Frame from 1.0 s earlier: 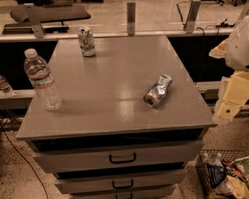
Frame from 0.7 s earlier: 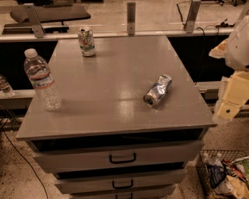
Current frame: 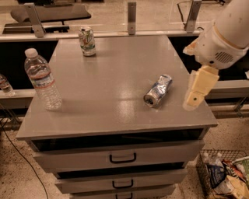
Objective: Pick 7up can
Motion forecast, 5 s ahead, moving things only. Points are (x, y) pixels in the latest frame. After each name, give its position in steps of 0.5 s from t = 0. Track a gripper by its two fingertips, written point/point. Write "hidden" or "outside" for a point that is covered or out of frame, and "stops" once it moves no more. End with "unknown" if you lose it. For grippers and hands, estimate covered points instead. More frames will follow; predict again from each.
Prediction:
green and white 7up can: (87, 42) (87, 42) (87, 42) (87, 42) (87, 42) (87, 42) (87, 42) (87, 42) (87, 42) (87, 42) (90, 35)
robot gripper: (189, 108)/(188, 99) (151, 88)/(152, 79) (129, 75)/(130, 67) (118, 69)/(119, 60) (112, 65)/(114, 56) (99, 60)/(102, 52) (87, 56)/(90, 47) (79, 55)/(83, 45) (74, 52)/(79, 42) (77, 45)/(80, 38) (82, 37)/(84, 31)

